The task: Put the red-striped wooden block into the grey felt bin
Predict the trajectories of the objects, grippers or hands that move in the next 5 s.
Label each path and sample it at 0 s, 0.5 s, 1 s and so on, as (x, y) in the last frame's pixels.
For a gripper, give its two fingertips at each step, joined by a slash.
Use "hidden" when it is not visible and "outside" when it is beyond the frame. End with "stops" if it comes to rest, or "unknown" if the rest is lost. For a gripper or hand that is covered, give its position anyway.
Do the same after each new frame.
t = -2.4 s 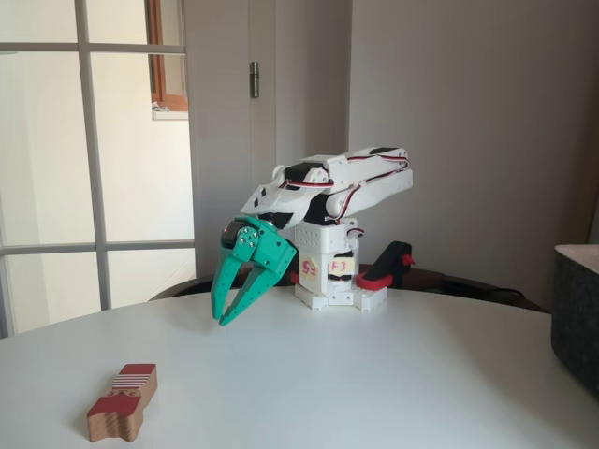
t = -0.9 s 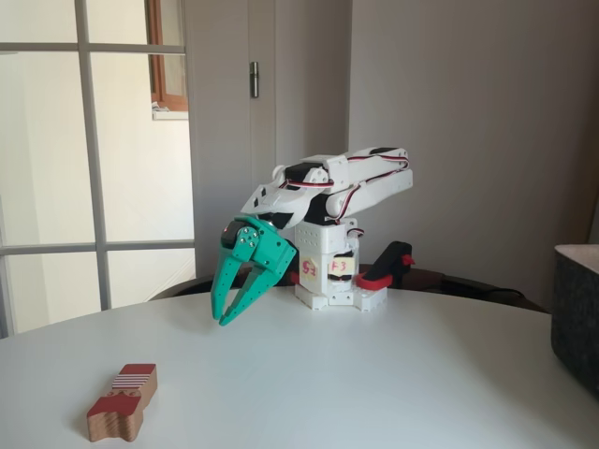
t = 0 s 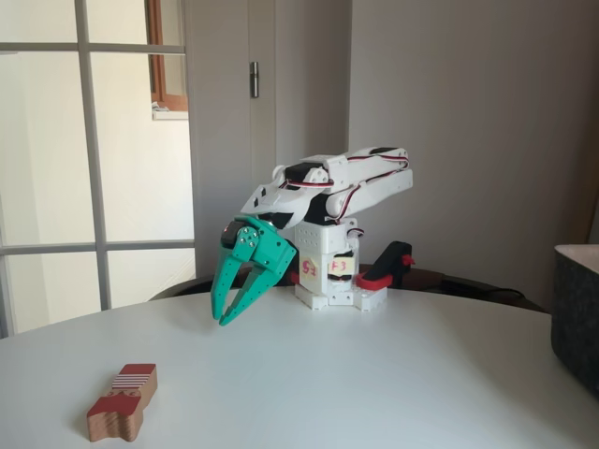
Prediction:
green gripper: (215, 318)/(222, 325) (183, 225)/(191, 241) (196, 150)/(208, 176) (221, 166)/(255, 191) (162, 276)/(244, 286) (109, 329)/(210, 335) (68, 365)/(178, 369) (72, 389)/(173, 387) (76, 412)/(168, 406) (90, 425)/(163, 417) (98, 431)/(155, 423)

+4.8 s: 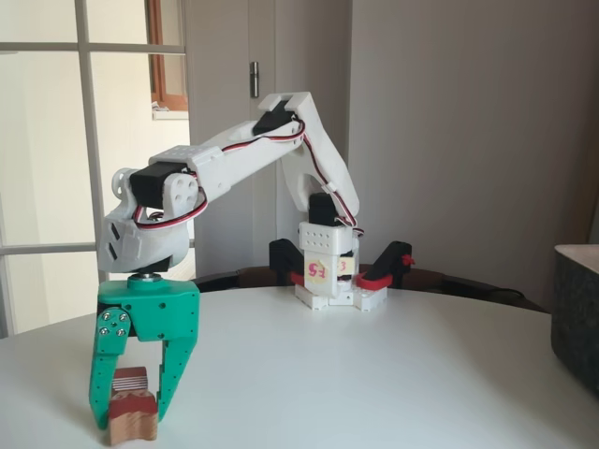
red-striped wooden block: (132, 406) (123, 411) (135, 302) (148, 194) (365, 113) hidden hidden hidden hidden hidden hidden
green gripper: (102, 428)/(159, 421) (91, 433)/(150, 425) (105, 311)/(167, 325) (119, 189)/(184, 224) (382, 86)/(401, 145) outside outside outside (417, 81)/(412, 125) (192, 186)/(201, 193) (206, 233)/(213, 240)

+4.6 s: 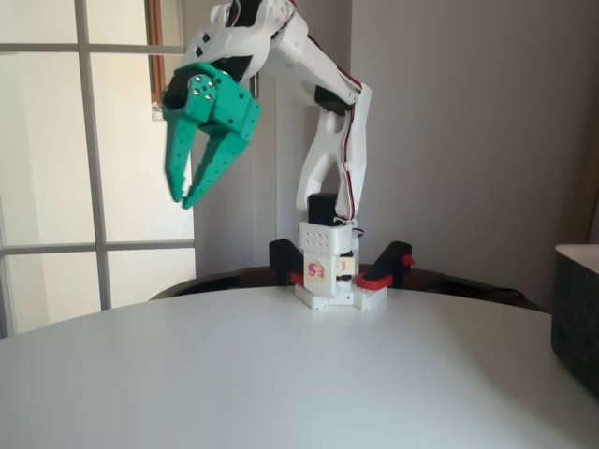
green gripper: (177, 201)/(185, 208) (213, 241)/(220, 248) (241, 315)/(247, 321) (241, 323)/(246, 328) stops

